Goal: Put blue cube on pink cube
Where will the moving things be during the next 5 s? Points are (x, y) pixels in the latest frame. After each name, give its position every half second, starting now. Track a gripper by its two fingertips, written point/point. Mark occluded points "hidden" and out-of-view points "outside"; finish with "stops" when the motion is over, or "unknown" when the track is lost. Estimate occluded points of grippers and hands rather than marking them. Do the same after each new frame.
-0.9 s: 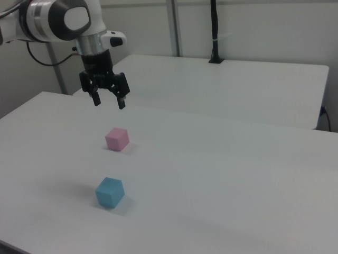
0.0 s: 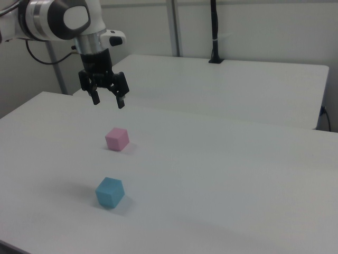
blue cube: (110, 193) (110, 193) (110, 193) (110, 193) (110, 193) (110, 193) (109, 193) (109, 191) (109, 173) (109, 155) (109, 139)
gripper: (122, 108)/(99, 105) (117, 109)/(94, 105) (100, 123)/(76, 119) (99, 153)/(75, 150) (106, 178)/(82, 173) (115, 189)/(93, 184) (122, 193)/(100, 187) (121, 197)/(104, 193) (120, 190)/(106, 187) (118, 166)/(103, 164) (119, 143)/(104, 141)

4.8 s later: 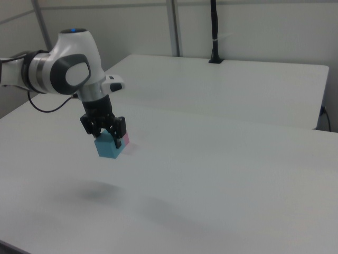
blue cube: (109, 143) (110, 129) (111, 121) (115, 120) (116, 120) (114, 122) (112, 123) (112, 124) (113, 125) stops
gripper: (119, 149)/(104, 147) (119, 131)/(104, 130) (112, 124)/(98, 123) (119, 122)/(106, 120) (123, 124)/(111, 122) (118, 126)/(106, 123) (118, 126)/(107, 123) (118, 128)/(107, 125) (121, 128)/(106, 124) (120, 128)/(102, 125) (115, 120)/(96, 117)

